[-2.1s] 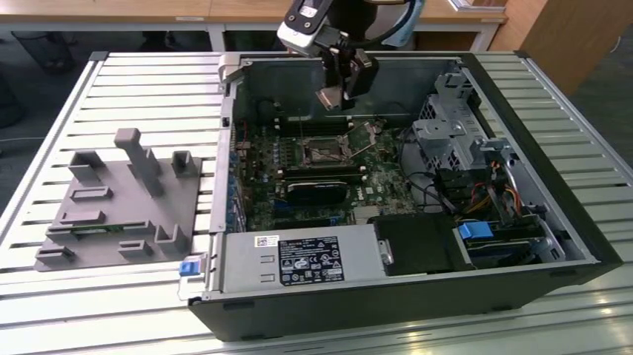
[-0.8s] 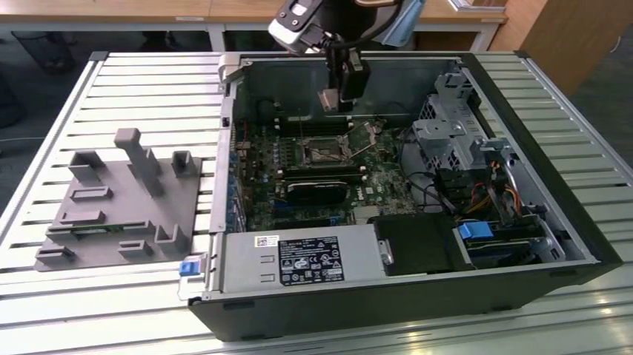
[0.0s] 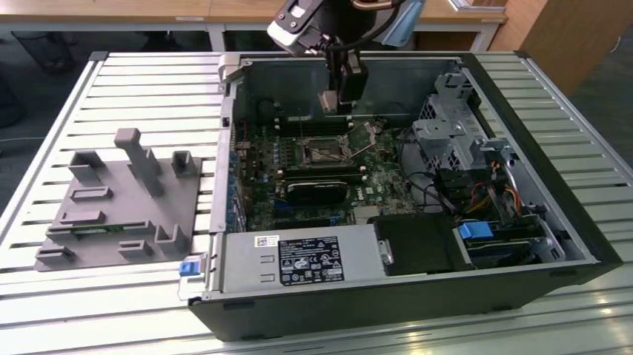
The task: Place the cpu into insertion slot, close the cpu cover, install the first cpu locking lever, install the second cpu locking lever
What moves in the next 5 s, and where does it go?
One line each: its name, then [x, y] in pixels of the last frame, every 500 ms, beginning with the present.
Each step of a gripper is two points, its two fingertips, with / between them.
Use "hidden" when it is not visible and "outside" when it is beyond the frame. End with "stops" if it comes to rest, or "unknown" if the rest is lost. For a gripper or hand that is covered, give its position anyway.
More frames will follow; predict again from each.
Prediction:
square silver CPU: [335, 101] [335, 102] [335, 103] [335, 103] [335, 104] [334, 107] [334, 110] [334, 112] [333, 113] stops
gripper: [345, 115]/[338, 95] [344, 116]/[338, 96] [344, 117]/[338, 96] [344, 118]/[338, 97] [344, 119]/[338, 99] [343, 121]/[337, 101] [343, 124]/[337, 105] [343, 128]/[337, 108] stops

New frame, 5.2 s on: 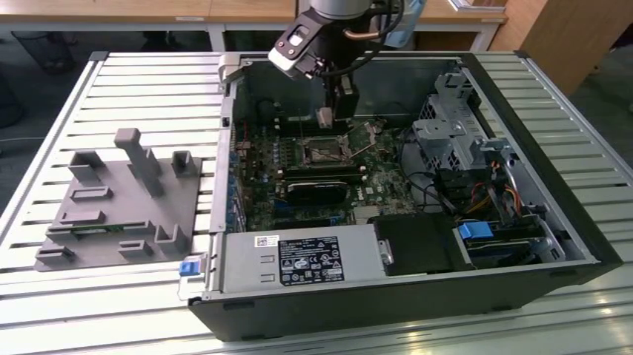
square silver CPU: [331, 117] [331, 118] [330, 119] [329, 119] [329, 120] [328, 122] [328, 125] [327, 127] [327, 129] stops
gripper: [339, 130]/[334, 111] [338, 130]/[333, 111] [337, 131]/[332, 112] [336, 132]/[331, 114] [335, 133]/[331, 115] [335, 134]/[330, 116] [334, 138]/[330, 120] [333, 141]/[329, 123] [333, 144]/[329, 126] stops

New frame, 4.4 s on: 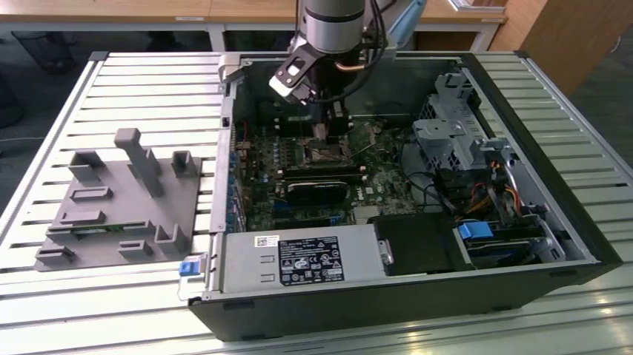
square silver CPU: [327, 131] [327, 133] [326, 135] [326, 137] [325, 139] [325, 141] [325, 142] stops
gripper: [333, 145]/[329, 127] [332, 147]/[329, 129] [332, 149]/[328, 131] [331, 150]/[327, 133] [330, 152]/[326, 134] [330, 153]/[326, 135] [330, 154]/[326, 136] [329, 156]/[326, 138] stops

